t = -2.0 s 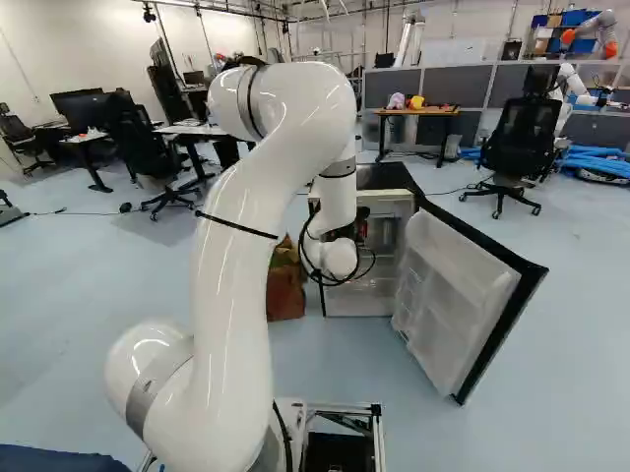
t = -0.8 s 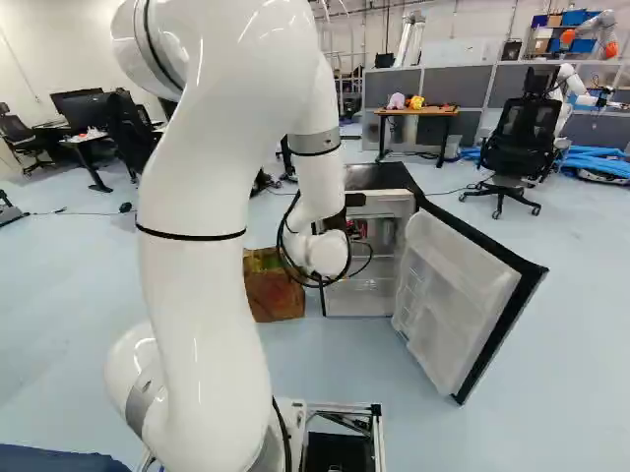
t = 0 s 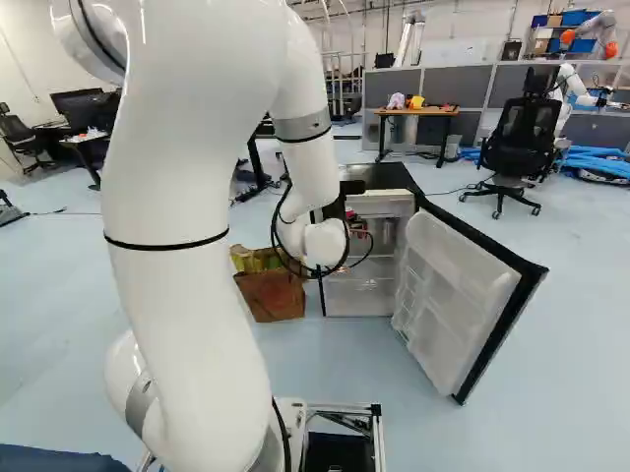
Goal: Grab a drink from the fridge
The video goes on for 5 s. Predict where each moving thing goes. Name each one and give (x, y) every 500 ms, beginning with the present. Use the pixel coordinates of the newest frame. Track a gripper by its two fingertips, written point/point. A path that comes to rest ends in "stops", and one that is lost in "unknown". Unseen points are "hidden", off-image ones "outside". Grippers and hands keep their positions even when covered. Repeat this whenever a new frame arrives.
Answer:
red soda can: (348, 220) (350, 214) (351, 207) (352, 198) (353, 188) (353, 179) (353, 177) (351, 176) stops
black gripper with orange fingertips: (341, 218)/(356, 218) (341, 212)/(358, 212) (342, 205)/(359, 205) (343, 195)/(360, 195) (344, 186)/(361, 186) (344, 178)/(361, 178) (344, 175)/(361, 175) (343, 173)/(360, 173) (341, 172)/(358, 172) (335, 172)/(361, 172) (329, 173)/(365, 173)

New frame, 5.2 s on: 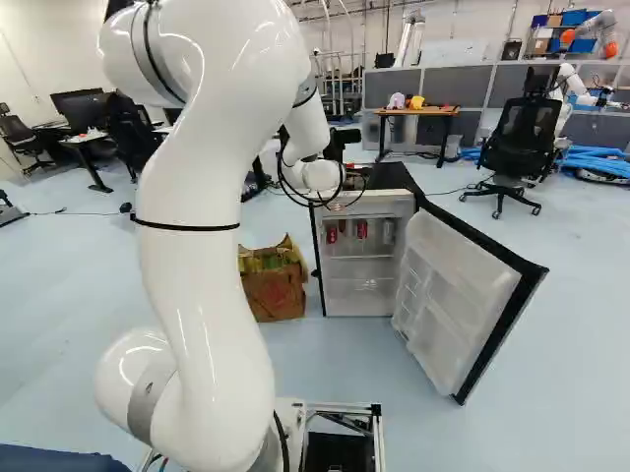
black gripper with orange fingertips: (328, 173)/(365, 173) (332, 174)/(371, 175) (346, 175)/(386, 179) (360, 176)/(401, 183) (376, 177)/(417, 187) (392, 178)/(436, 191) (408, 179)/(454, 195) (423, 183)/(470, 204) (436, 189)/(484, 217) (444, 195)/(495, 225) (454, 200)/(506, 232)

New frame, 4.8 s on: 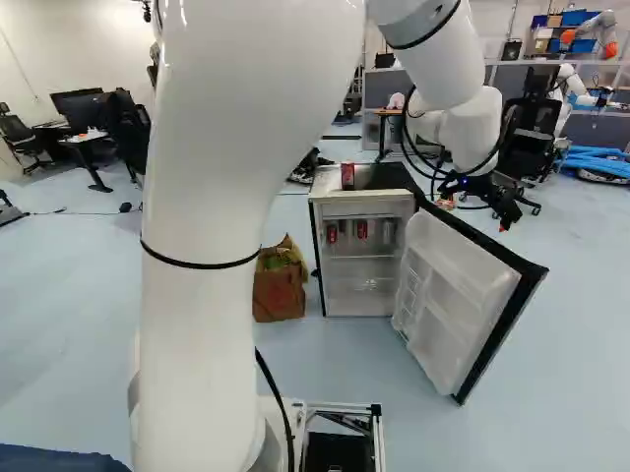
black mini fridge door: (461, 297) (461, 297) (461, 297) (461, 297) (461, 297) (461, 297) (461, 297) (453, 300) (439, 303) (419, 303) (403, 301)
black gripper with orange fingertips: (449, 199)/(501, 230) (462, 202)/(514, 234) (467, 199)/(518, 231) (472, 197)/(523, 228) (472, 206)/(520, 233) (470, 217)/(515, 242) (467, 223)/(512, 249) (463, 230)/(508, 259) (458, 239)/(501, 269) (447, 246)/(489, 277) (431, 249)/(472, 282)

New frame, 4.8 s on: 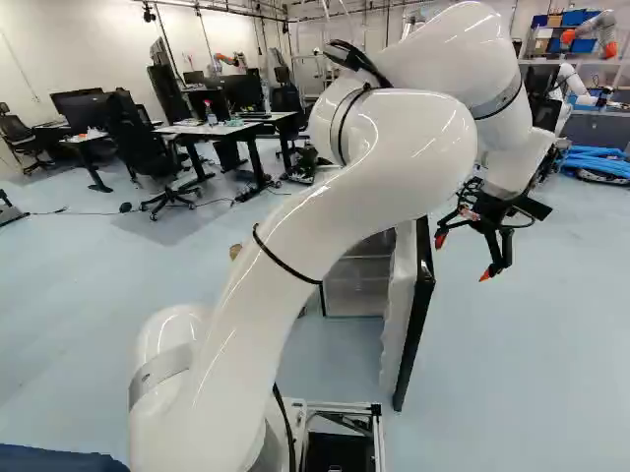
black mini fridge door: (408, 303) (395, 299) (385, 294) (380, 290) (377, 287) (375, 285) (372, 280) (368, 274) (366, 268) (365, 262) (364, 257)
black gripper with orange fingertips: (438, 249)/(479, 281) (420, 250)/(460, 283) (404, 251)/(444, 283) (394, 255)/(436, 282) (387, 260)/(432, 280) (383, 257)/(429, 270) (376, 253)/(422, 261) (367, 246)/(411, 251) (358, 237)/(401, 240) (350, 226)/(391, 227) (345, 218)/(385, 218)

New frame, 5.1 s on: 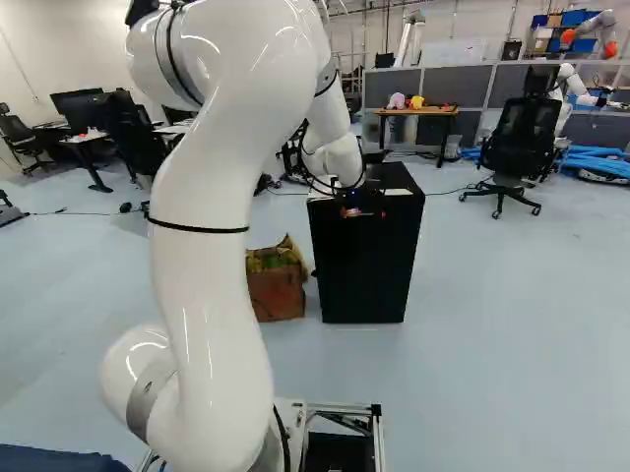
black gripper with orange fingertips: (344, 216)/(384, 216) (341, 218)/(382, 218) (339, 218)/(381, 218) (338, 215)/(380, 215) (337, 212)/(379, 212) (335, 206)/(376, 205) (330, 194)/(372, 192) (326, 184)/(368, 182) (326, 180)/(365, 180) (329, 177)/(369, 177) (332, 176)/(372, 176)

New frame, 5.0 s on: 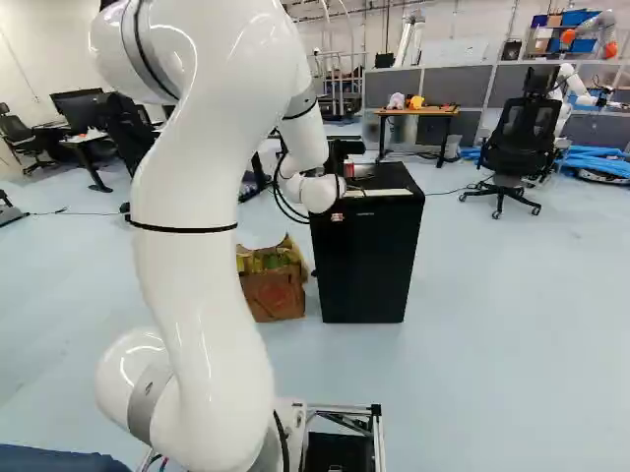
red soda can: (348, 175) (348, 175) (348, 175) (348, 175) (348, 175) (348, 174) (349, 173) (349, 168) (349, 162) (346, 162) (344, 162)
black gripper with orange fingertips: (332, 176)/(372, 176) (331, 177)/(370, 178) (330, 177)/(368, 177) (331, 175)/(368, 176) (333, 173)/(367, 174) (337, 173)/(364, 173) (341, 172)/(360, 172) (342, 167)/(359, 167) (341, 161)/(358, 161) (338, 161)/(355, 161) (336, 161)/(352, 161)

